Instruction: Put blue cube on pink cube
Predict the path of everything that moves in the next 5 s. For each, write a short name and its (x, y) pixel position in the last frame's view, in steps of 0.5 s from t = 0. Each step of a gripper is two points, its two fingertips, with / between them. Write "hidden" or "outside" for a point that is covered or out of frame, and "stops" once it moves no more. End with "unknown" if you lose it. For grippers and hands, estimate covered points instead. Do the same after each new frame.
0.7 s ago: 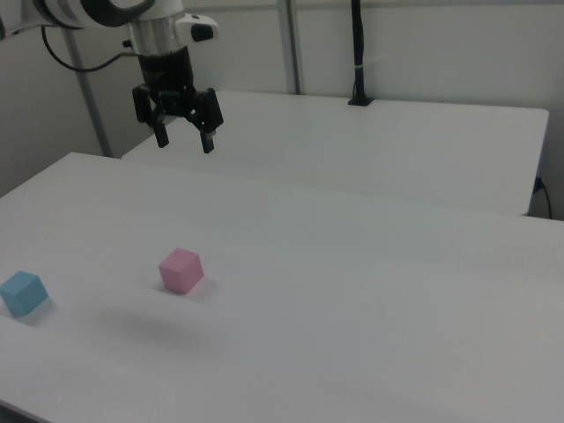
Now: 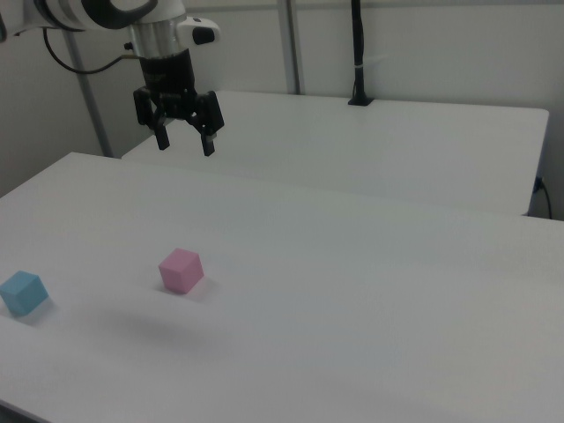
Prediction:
blue cube: (24, 293) (24, 293) (24, 293) (24, 293) (24, 293) (24, 293) (24, 293) (24, 293) (18, 275) (11, 251) (14, 226)
gripper: (208, 153)/(166, 148) (186, 148)/(145, 144) (80, 142)/(43, 138) outside outside (13, 264)/outside (23, 288)/outside (22, 297)/outside (20, 299)/(2, 295) (18, 292)/(0, 288) outside

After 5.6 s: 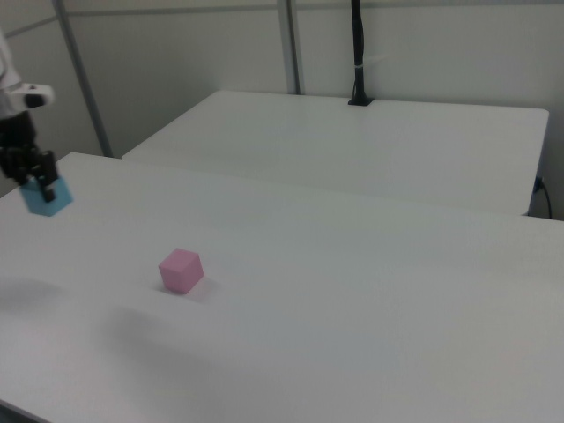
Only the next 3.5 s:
blue cube: (46, 194) (140, 189) (162, 209) (170, 232) (174, 241) (175, 245) stops
gripper: (47, 200)/(27, 197) (155, 192)/(134, 188) (167, 208)/(146, 203) (178, 241)/(157, 237) (177, 246)/(157, 241) (182, 250)/(159, 245) (184, 250)/(153, 243) (174, 199)/(142, 192)

